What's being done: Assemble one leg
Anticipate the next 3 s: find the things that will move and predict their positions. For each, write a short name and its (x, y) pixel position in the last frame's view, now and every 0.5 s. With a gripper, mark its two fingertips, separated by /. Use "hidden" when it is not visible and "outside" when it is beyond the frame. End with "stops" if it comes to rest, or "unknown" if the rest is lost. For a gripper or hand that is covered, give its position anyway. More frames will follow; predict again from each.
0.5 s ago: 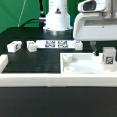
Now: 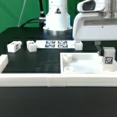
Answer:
gripper: (104, 55)/(115, 55) (102, 55)/(113, 56) (103, 53)/(110, 56) (105, 53)/(107, 56) (106, 52)/(106, 55) (106, 51)/(105, 57) (107, 51)/(106, 57)

